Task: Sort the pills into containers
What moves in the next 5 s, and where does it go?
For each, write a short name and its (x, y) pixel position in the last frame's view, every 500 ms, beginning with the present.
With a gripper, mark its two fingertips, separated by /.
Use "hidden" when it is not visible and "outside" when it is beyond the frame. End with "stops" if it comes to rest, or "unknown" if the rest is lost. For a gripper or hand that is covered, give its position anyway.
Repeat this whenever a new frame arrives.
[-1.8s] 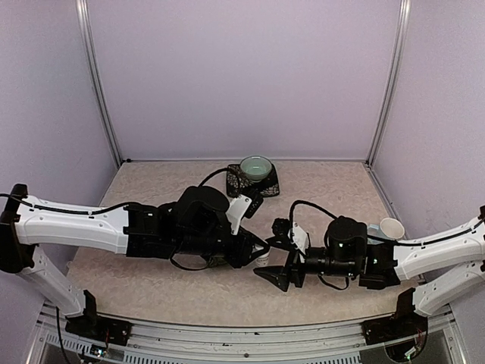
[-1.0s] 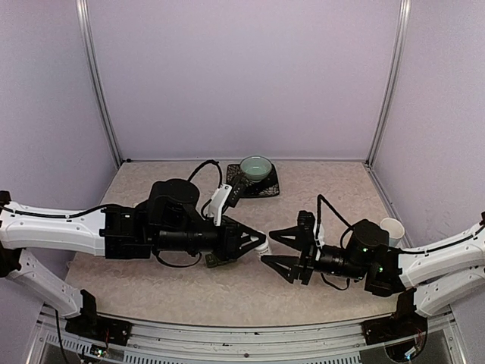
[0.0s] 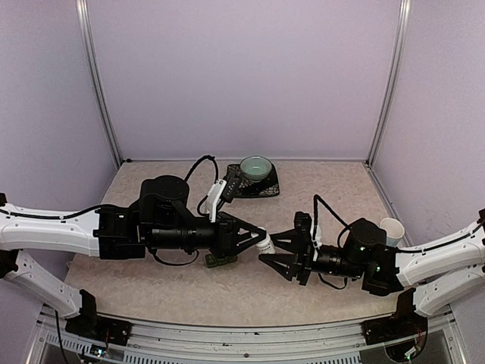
white pill bottle: (264, 244) (258, 248) (251, 252) (248, 254) (247, 253) (247, 251) (251, 246) (254, 242) stops
white bottle cap: (258, 233) (252, 237) (246, 241) (243, 244) (243, 243) (242, 242) (245, 236) (248, 231) stops
robot's left gripper: (258, 231)/(264, 234) (252, 228)/(268, 237) (250, 224)/(269, 236) (255, 226)/(271, 240) (258, 230)/(271, 243) (256, 230)/(268, 241) (253, 228)/(266, 238) (252, 228)/(262, 236) (251, 228)/(260, 236) stops
robot's right gripper: (260, 257)/(264, 240) (258, 254)/(262, 243) (247, 263)/(250, 252) (244, 265)/(246, 255) (243, 262)/(245, 251) (244, 259)/(246, 249) (248, 253)/(251, 243) (251, 252)/(254, 242) stops

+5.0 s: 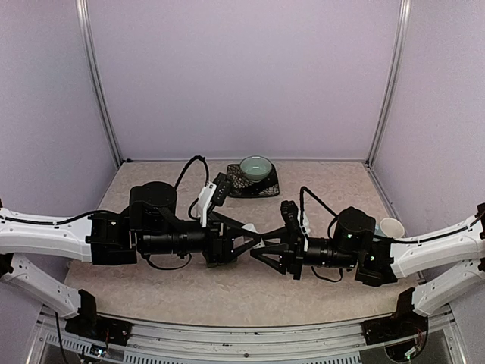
robot's left gripper: (248, 229)/(260, 238) (245, 225)/(260, 235) (244, 223)/(257, 231) (247, 226)/(257, 234) (248, 227)/(257, 234) (249, 228)/(256, 233) (247, 227)/(257, 234) (248, 227)/(257, 234) (248, 227)/(257, 233) (248, 227)/(255, 231) (246, 226)/(253, 230)

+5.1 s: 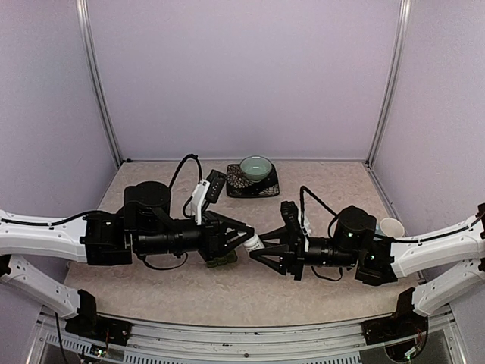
white pill bottle: (254, 243) (252, 247) (248, 249) (243, 251) (238, 256) (238, 256) (238, 254) stops
white bottle cap: (244, 231) (224, 215) (203, 217) (188, 222) (183, 224) (182, 224) (182, 224) (182, 225) (182, 226) stops
robot's left gripper: (245, 226)/(251, 230) (230, 210)/(237, 213) (201, 213)/(207, 214) (186, 219)/(192, 220) (184, 220)/(190, 221) (183, 220)/(189, 220) (183, 220)/(189, 220) (184, 220)/(190, 221) (184, 222)/(190, 222) (184, 223)/(190, 224) (184, 226)/(190, 226)
robot's right gripper: (251, 253)/(254, 242) (250, 259)/(252, 249) (251, 259)/(254, 250) (243, 258)/(246, 250) (239, 262)/(242, 254) (239, 261)/(242, 253) (240, 261)/(243, 253) (243, 263)/(247, 255) (243, 260)/(246, 252) stops

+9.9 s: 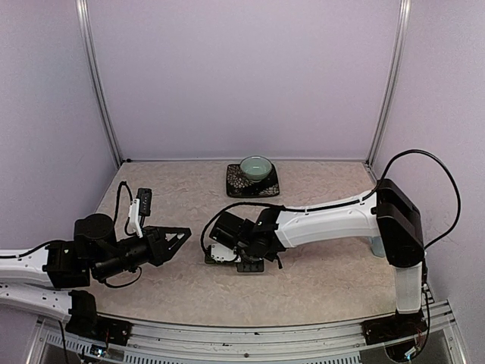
white pill bottle: (240, 256) (240, 256) (242, 256) (244, 254) (242, 250) (239, 247) (235, 243) (232, 239) (232, 238) (231, 235) (229, 231)
white bottle cap: (181, 234) (181, 234) (182, 235) (182, 235) (182, 235) (189, 232) (198, 228) (207, 224) (213, 225) (215, 222) (215, 218)
robot's left gripper: (183, 230)/(188, 231) (183, 231)/(189, 231) (184, 231)/(190, 232) (184, 231)/(190, 232) (184, 231)/(190, 232) (185, 233)/(191, 233) (200, 225)/(205, 225) (211, 221)/(216, 221) (216, 223)/(221, 223) (220, 221)/(225, 221) (217, 217)/(223, 216)
robot's right gripper: (246, 261)/(246, 251) (246, 261)/(246, 251) (245, 262)/(245, 251) (245, 259)/(247, 249) (244, 255)/(247, 245) (241, 242)/(246, 232) (233, 241)/(238, 230) (228, 249)/(234, 237) (228, 247)/(234, 235) (227, 245)/(232, 233) (224, 240)/(230, 228)

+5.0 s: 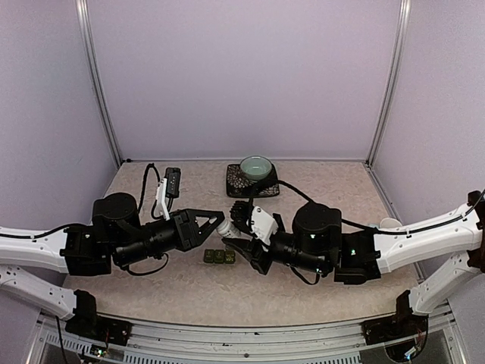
white pill bottle: (229, 231) (226, 230) (230, 232) (232, 235) (236, 238) (240, 241) (244, 242) (250, 239) (252, 239) (245, 240) (248, 236)
white bottle cap: (214, 218) (212, 217) (215, 219) (217, 220) (223, 224) (230, 228) (236, 229) (243, 224) (244, 223) (236, 228) (239, 225)
robot's left gripper: (217, 217)/(223, 216) (214, 216)/(220, 215) (218, 216)/(223, 216) (222, 218)/(226, 219) (227, 220)/(232, 223) (233, 225)/(236, 230) (235, 231)/(238, 238) (234, 244)/(236, 255) (209, 221)/(218, 235) (215, 215)/(238, 215) (225, 222)/(245, 220)
robot's right gripper: (224, 240)/(230, 228) (221, 238)/(229, 227) (224, 241)/(231, 229) (226, 246)/(232, 234) (231, 249)/(238, 238) (237, 255)/(241, 245) (241, 264)/(243, 253) (250, 252)/(249, 241) (251, 251)/(251, 239) (241, 253)/(246, 241) (244, 246)/(250, 234)

